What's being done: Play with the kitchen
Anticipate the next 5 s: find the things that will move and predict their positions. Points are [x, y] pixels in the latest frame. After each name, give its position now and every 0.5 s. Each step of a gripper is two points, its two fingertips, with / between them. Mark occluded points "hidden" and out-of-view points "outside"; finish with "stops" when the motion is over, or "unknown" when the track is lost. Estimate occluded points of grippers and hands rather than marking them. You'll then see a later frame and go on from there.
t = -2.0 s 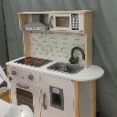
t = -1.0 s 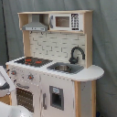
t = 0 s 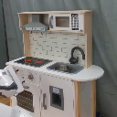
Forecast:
white robot gripper: [18, 70]/[24, 81] [21, 71]/[27, 82] [24, 72]/[30, 83] [25, 73]/[31, 84] [26, 73]/[32, 84] [27, 73]/[33, 84] [28, 72]/[34, 82] [29, 72]/[34, 82] [29, 73]/[34, 82] [30, 73]/[34, 81] [30, 74]/[34, 80]

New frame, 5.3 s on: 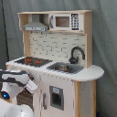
white robot gripper: [30, 75]/[33, 79] [29, 75]/[33, 78] [29, 76]/[33, 78] [28, 76]/[33, 77] [28, 76]/[33, 77] [28, 76]/[33, 77] [27, 76]/[34, 77] [24, 76]/[36, 78] [15, 74]/[28, 76] [13, 72]/[24, 74] [12, 71]/[20, 73]

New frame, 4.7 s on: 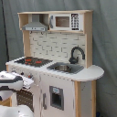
white robot gripper: [13, 72]/[22, 74] [11, 70]/[19, 72] [10, 69]/[18, 73] [8, 69]/[17, 75] [7, 69]/[17, 77] [6, 69]/[14, 80] [5, 70]/[11, 83] [4, 73]/[9, 85] [5, 76]/[7, 89] [5, 79]/[6, 92] [6, 86]/[7, 98]

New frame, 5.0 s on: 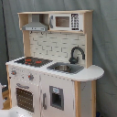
white robot gripper: [6, 86]/[7, 98] [11, 88]/[13, 100] [15, 84]/[18, 96] [18, 84]/[21, 96] [21, 85]/[23, 97] [24, 84]/[25, 97] [26, 84]/[26, 97] [26, 83]/[27, 96] [27, 83]/[28, 95] [27, 84]/[27, 90] [24, 88]/[24, 91]

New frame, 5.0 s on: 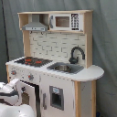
white oven door with window: [23, 101] [21, 102] [19, 103] [17, 103] [15, 103] [12, 104] [9, 104] [9, 104] [9, 104] stops
white robot gripper: [24, 88]/[24, 91] [21, 89]/[21, 92] [18, 89]/[18, 92] [16, 89]/[16, 93] [13, 90]/[13, 93] [10, 89]/[10, 93] [6, 89]/[7, 93] [6, 89]/[6, 93] [5, 84]/[6, 96] [1, 83]/[2, 95] outside

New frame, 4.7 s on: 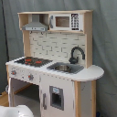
white robot gripper: [0, 83]/[1, 95] outside outside outside outside outside outside outside outside [0, 52]/[1, 64] [2, 52]/[2, 63]

